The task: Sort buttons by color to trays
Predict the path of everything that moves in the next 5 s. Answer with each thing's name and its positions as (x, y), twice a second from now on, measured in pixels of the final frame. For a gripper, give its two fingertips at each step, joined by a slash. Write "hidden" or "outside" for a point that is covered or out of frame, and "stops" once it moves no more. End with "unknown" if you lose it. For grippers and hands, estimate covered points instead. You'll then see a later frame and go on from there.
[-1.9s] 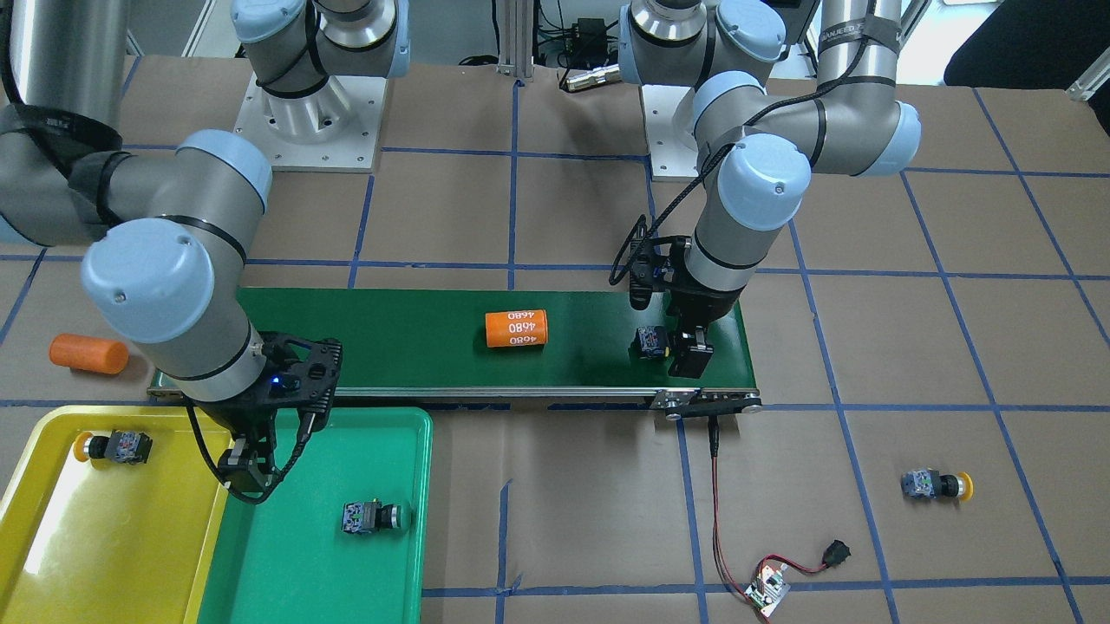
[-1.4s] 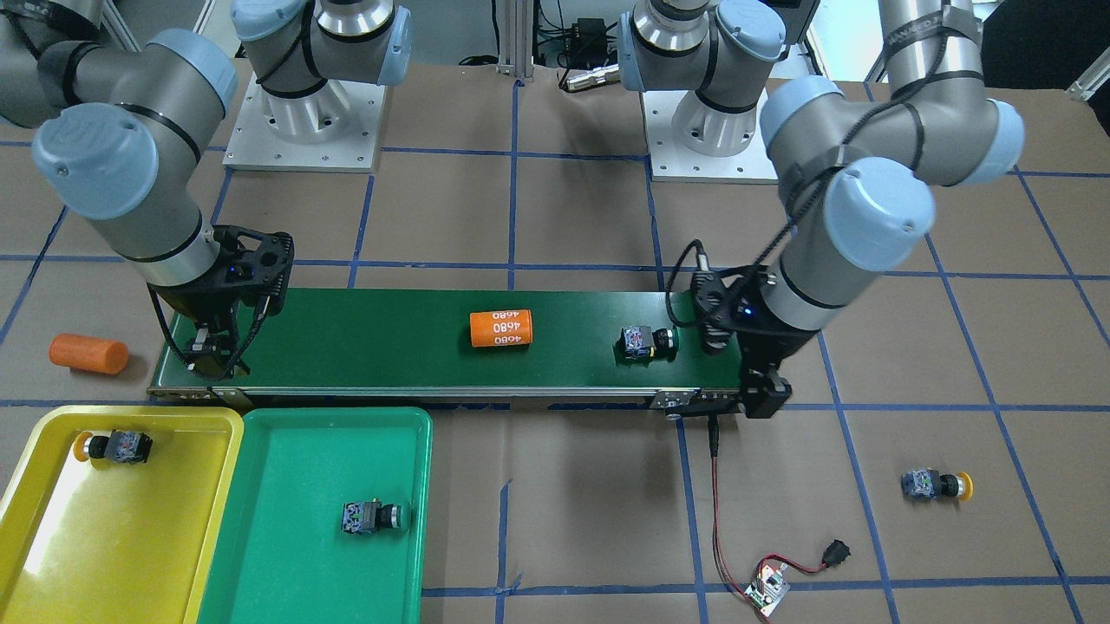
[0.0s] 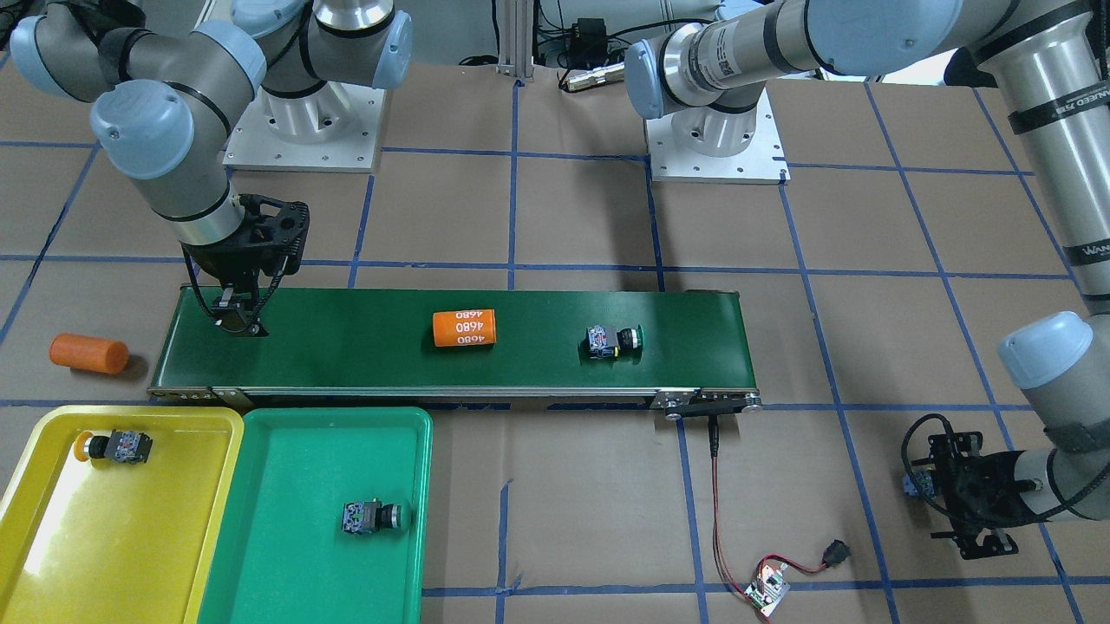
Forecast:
green push button: (614, 341) (601, 341) (589, 341) (576, 341) (563, 341) (551, 341) (538, 341) (524, 341) (511, 341) (497, 341) (484, 341)
yellow push button: (937, 485) (937, 485) (937, 484) (913, 453) (868, 394) (801, 356) (720, 330) (678, 332) (653, 332) (639, 331) (626, 330)
orange cylinder with white numbers: (463, 328) (450, 328) (438, 328) (425, 328) (411, 328) (398, 328) (386, 328) (370, 328) (356, 328) (343, 328) (329, 327)
robot's left gripper: (935, 532)/(916, 466) (929, 515)/(916, 450) (918, 502)/(911, 465) (915, 486)/(911, 457) (864, 421)/(861, 391) (768, 356)/(764, 327) (694, 341)/(688, 314) (649, 337)/(644, 311) (658, 363)/(644, 312) (687, 364)/(654, 304) (731, 314)/(678, 257)

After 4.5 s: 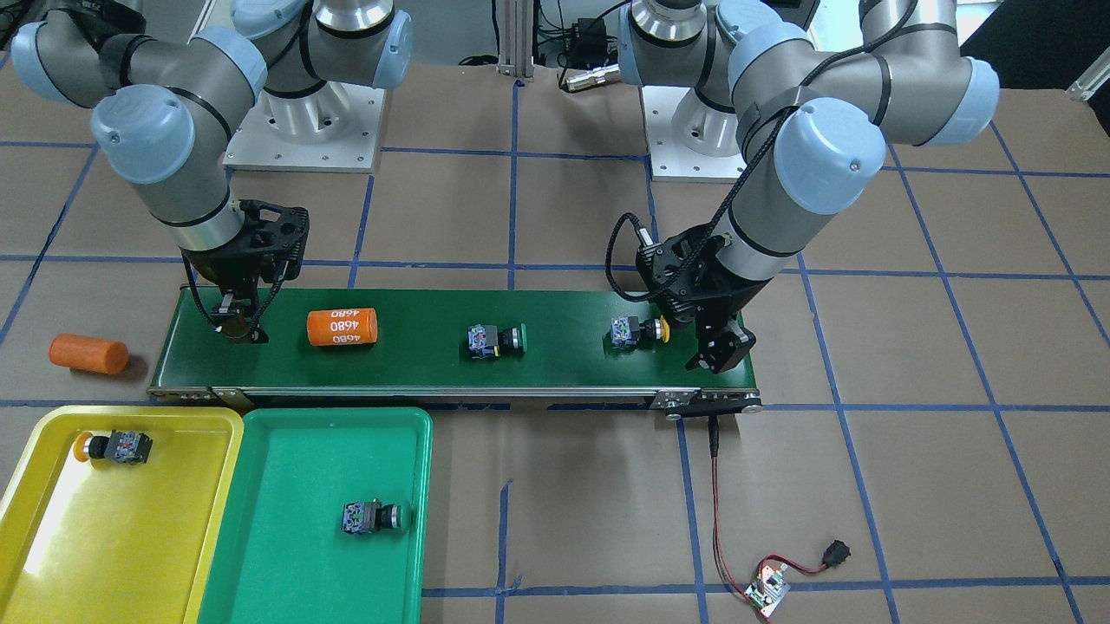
green push button: (496, 341) (483, 341) (469, 340) (456, 340) (443, 340) (429, 340) (415, 340) (400, 340) (386, 340) (371, 340) (357, 340)
yellow push button: (638, 331) (625, 330) (612, 330) (599, 330) (586, 330) (573, 331) (559, 331) (545, 331) (531, 331) (517, 331) (504, 330)
orange cylinder with white numbers: (342, 328) (328, 327) (314, 326) (300, 325) (288, 325) (275, 324) (261, 324) (243, 324) (226, 324) (210, 324) (195, 324)
robot's left gripper: (689, 362)/(655, 301) (735, 312)/(681, 256) (762, 282)/(693, 239) (770, 252)/(695, 228) (797, 244)/(717, 226) (788, 246)/(708, 229) (816, 251)/(735, 237) (827, 246)/(745, 239) (814, 247)/(734, 242) (794, 244)/(714, 237) (785, 239)/(705, 230)

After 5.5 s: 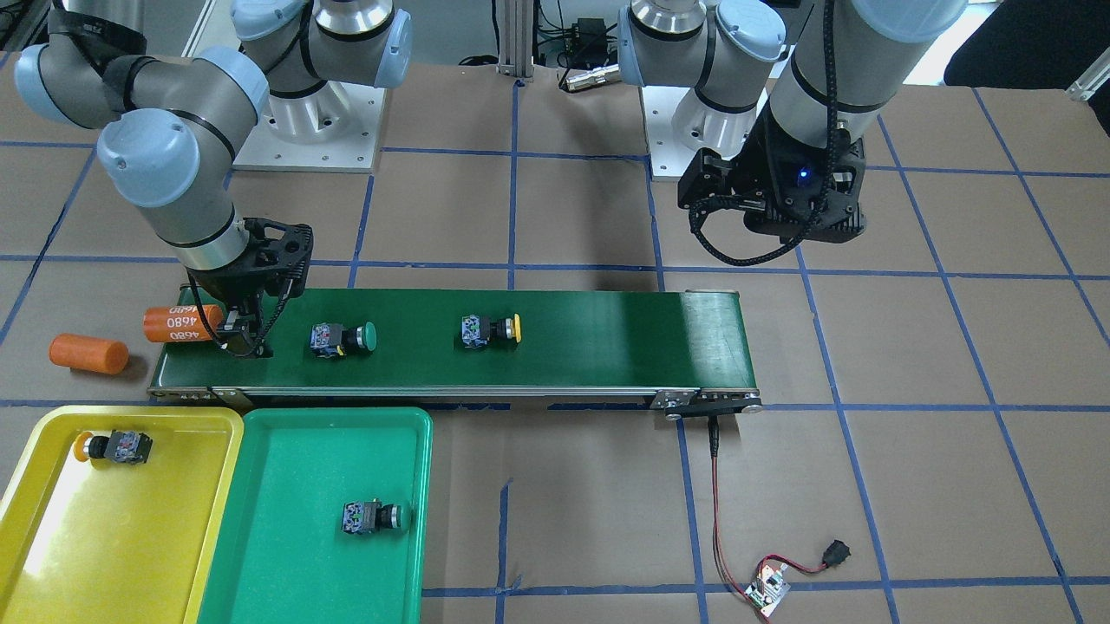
green push button: (343, 340) (327, 340) (311, 340) (297, 350) (282, 367) (265, 421) (264, 449) (278, 453) stops
yellow push button: (491, 329) (475, 329) (460, 329) (446, 329) (431, 329) (417, 329) (402, 329) (386, 329) (372, 328) (357, 328) (342, 328)
orange cylinder with white numbers: (180, 324) (153, 334) (128, 344) (122, 361) (118, 374) stops
plain orange cylinder: (88, 354) (88, 354) (88, 354) (76, 358) (66, 362) stops
robot's right gripper: (282, 299)/(270, 354) (286, 300)/(274, 355) (293, 303)/(280, 358) (289, 320)/(281, 356) (266, 358)/(259, 384) (237, 419)/(228, 448) (253, 430)/(243, 466) (251, 363)/(236, 429) (277, 302)/(268, 360) (294, 284)/(287, 340) (304, 284)/(293, 340)

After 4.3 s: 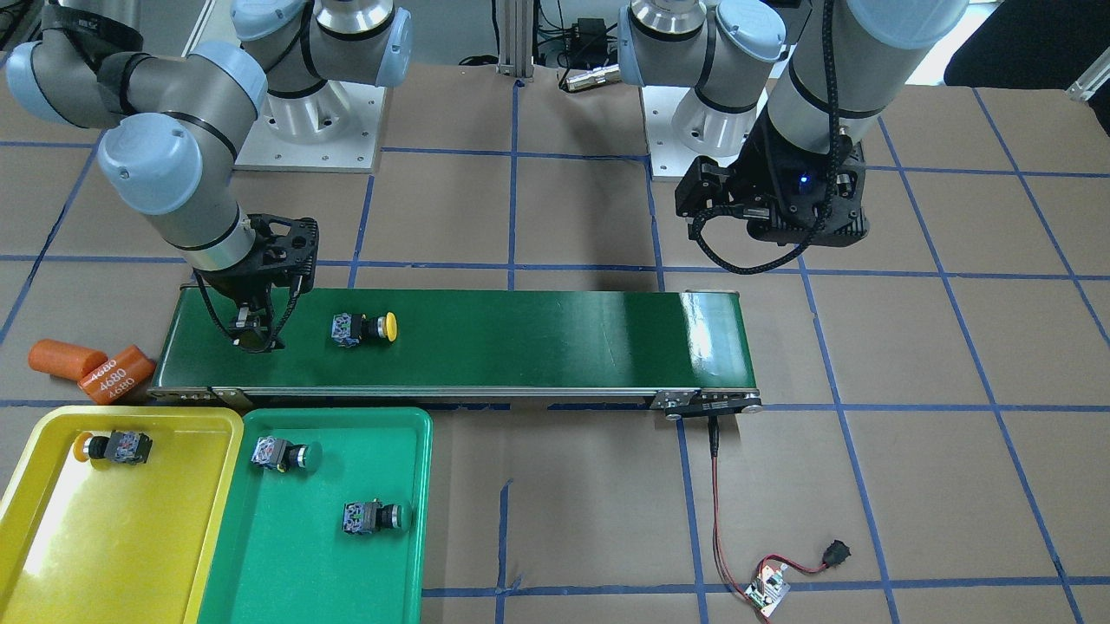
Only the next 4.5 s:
yellow push button: (364, 328) (349, 328) (334, 328) (318, 335) (300, 350) (280, 367) (226, 426) (198, 453) (171, 479) (158, 492)
robot's right gripper: (288, 290)/(280, 347) (299, 283)/(289, 339) (306, 288)/(295, 344) (307, 294)/(296, 346) (299, 315)/(294, 340) (268, 356)/(260, 382) (219, 411)/(208, 439) (155, 456)/(142, 487) (138, 416)/(107, 483) (206, 315)/(147, 382)

